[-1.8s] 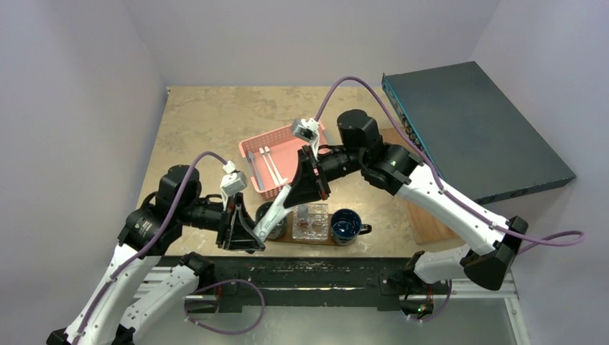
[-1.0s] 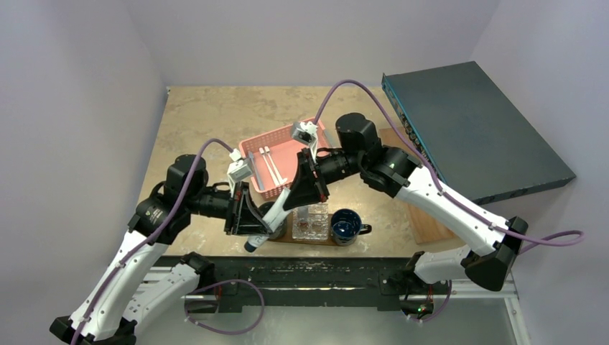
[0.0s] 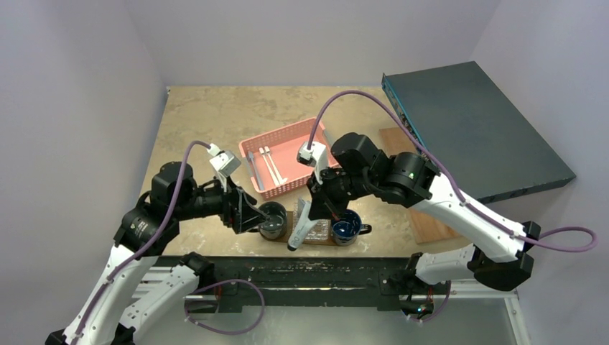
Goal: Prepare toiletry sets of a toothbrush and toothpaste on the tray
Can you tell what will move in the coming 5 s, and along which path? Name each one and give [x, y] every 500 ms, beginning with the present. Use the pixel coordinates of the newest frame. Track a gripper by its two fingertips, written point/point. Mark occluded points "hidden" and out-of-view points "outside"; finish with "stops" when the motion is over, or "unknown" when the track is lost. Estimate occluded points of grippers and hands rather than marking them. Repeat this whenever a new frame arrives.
white toothpaste tube with dark cap: [302, 226] [329, 206] [318, 201] [319, 206] [318, 208] stops
robot's left gripper: [257, 201]/[269, 216] [244, 197]/[264, 214] [240, 199]/[261, 214] [239, 198]/[261, 214] [240, 198]/[262, 214] [240, 198]/[262, 214] [240, 198]/[262, 213] [241, 198]/[263, 213] [241, 198]/[263, 212] [238, 196]/[262, 210] [235, 195]/[260, 207]
robot's right gripper: [310, 214]/[310, 214] [334, 197]/[334, 197] [323, 191]/[323, 191] [321, 193]/[322, 193] [321, 197]/[321, 197] [321, 198]/[321, 198] [320, 202]/[320, 201] [317, 203]/[320, 201] [306, 187]/[318, 179] [278, 166]/[290, 158] [268, 160]/[279, 153]

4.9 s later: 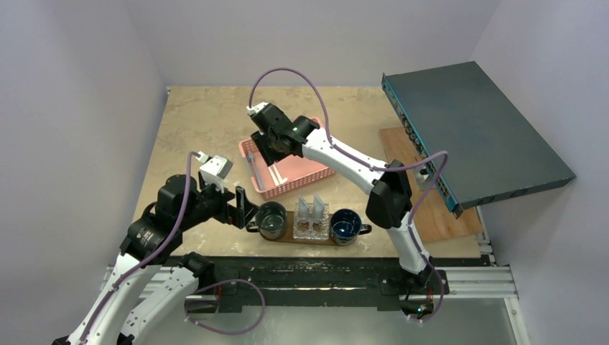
white toothbrush: [274, 165] [274, 165] [274, 165] [275, 165] [277, 165] [280, 164] [281, 153] [284, 147] [290, 159] [303, 183] [306, 207]
robot's left gripper: [235, 195]/[260, 207] [234, 195]/[259, 206] [234, 194]/[259, 206] [233, 194]/[259, 206] [233, 194]/[259, 206] [233, 194]/[258, 206] [233, 194]/[259, 206] [237, 196]/[261, 209] [244, 191]/[266, 205] [252, 187]/[269, 206] [258, 189]/[269, 211]
robot's right gripper: [268, 160]/[279, 153] [269, 166]/[279, 161] [272, 166]/[279, 162] [273, 168]/[278, 165] [275, 166]/[276, 166] [279, 164]/[279, 164] [277, 141]/[277, 141] [280, 141]/[281, 141] [286, 156]/[286, 156] [299, 180]/[299, 180] [305, 208]/[305, 208]

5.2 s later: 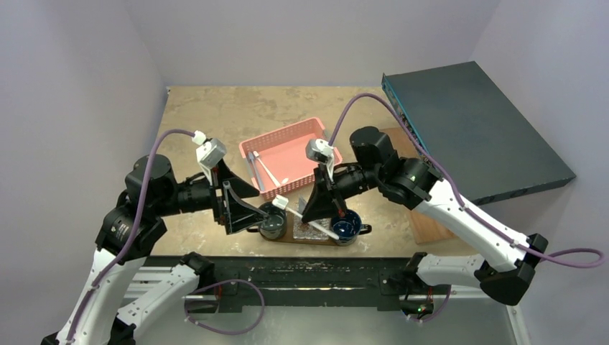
white toothbrush: [305, 218] [291, 221] [285, 218] [283, 218] [281, 217] [277, 216] [280, 217] [286, 211] [292, 215] [295, 219] hidden
robot's left gripper: [260, 192]/[269, 214] [262, 196]/[269, 215] [261, 200]/[265, 213] [263, 202]/[264, 206] [262, 199]/[264, 203] [261, 202]/[263, 204] [277, 207]/[280, 210] [286, 203]/[290, 206] [292, 206]/[296, 209] [299, 213]/[303, 216] [302, 217]/[306, 220]
robot's right gripper: [302, 218]/[302, 218] [286, 221]/[286, 221] [279, 218]/[279, 218] [277, 218]/[277, 218] [278, 218]/[278, 206] [296, 186]/[306, 172] [311, 159]/[327, 151] [315, 158]/[331, 151] [315, 162]/[331, 155] stops

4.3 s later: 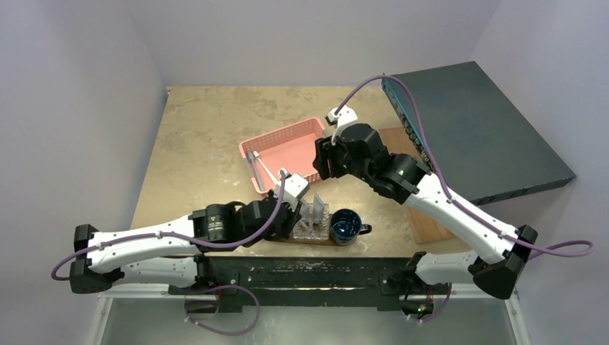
white toothbrush: [295, 219] hidden hidden hidden hidden hidden [301, 231] stops
robot's left gripper: [296, 211]/[300, 214] [301, 215]/[305, 219] [300, 217]/[304, 220] [299, 218]/[303, 220] [296, 222]/[301, 226] [295, 216]/[308, 226] [290, 195]/[305, 206] [262, 171]/[277, 178] [228, 168]/[243, 170] [222, 169]/[237, 171] [223, 169]/[237, 171]
robot's right gripper: [315, 162]/[331, 155] [315, 165]/[330, 158] [314, 169]/[330, 162] [313, 169]/[329, 162] [312, 170]/[330, 163] [309, 170]/[327, 163] [293, 164]/[310, 156] [274, 164]/[290, 156] [266, 170]/[281, 161] [262, 174]/[276, 166] [258, 177]/[272, 169]

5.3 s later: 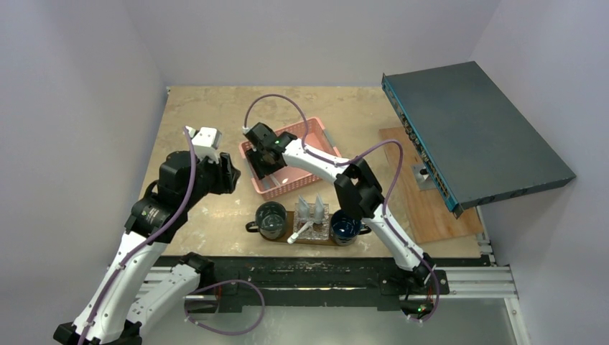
white toothbrush: [268, 169] [271, 169] [275, 168] [277, 169] [278, 170] [280, 170] stops
grey-blue toothbrush: [261, 171] [268, 170] [274, 168] [277, 167] [277, 170] stops
robot's right gripper: [260, 177]/[270, 172] [268, 175]/[268, 175] [273, 169]/[273, 169] [274, 166]/[275, 165] [275, 172]/[278, 171] [275, 175]/[282, 171] [272, 168]/[281, 163] [264, 162]/[273, 158] [268, 167]/[276, 163] [270, 169]/[275, 166] [275, 168]/[275, 168]

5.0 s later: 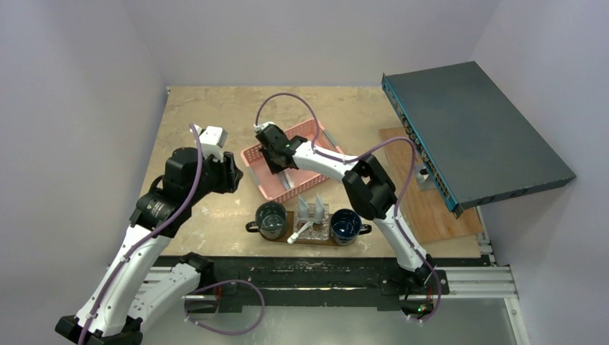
grey-blue toothbrush: [281, 172] [280, 159] [278, 149] [276, 149] [274, 148] [271, 145] [272, 146] [275, 149] [275, 155] [278, 170] [279, 186]
robot's left gripper: [229, 170]/[241, 172] [229, 170]/[241, 172] [242, 171]/[254, 176] [260, 174]/[272, 182] [274, 176]/[282, 183] [280, 180]/[284, 184] [279, 181]/[282, 184] [278, 184]/[280, 185] [277, 190]/[278, 191] [275, 208]/[275, 210] [272, 225]/[272, 228]
robot's right gripper: [275, 168]/[275, 168] [273, 146]/[273, 146] [277, 138]/[277, 138] [274, 138]/[275, 138] [271, 142]/[271, 142] [267, 136]/[268, 136] [267, 140]/[267, 140] [272, 142]/[272, 142] [280, 157]/[287, 153] [287, 179]/[296, 164] [290, 189]/[296, 168]

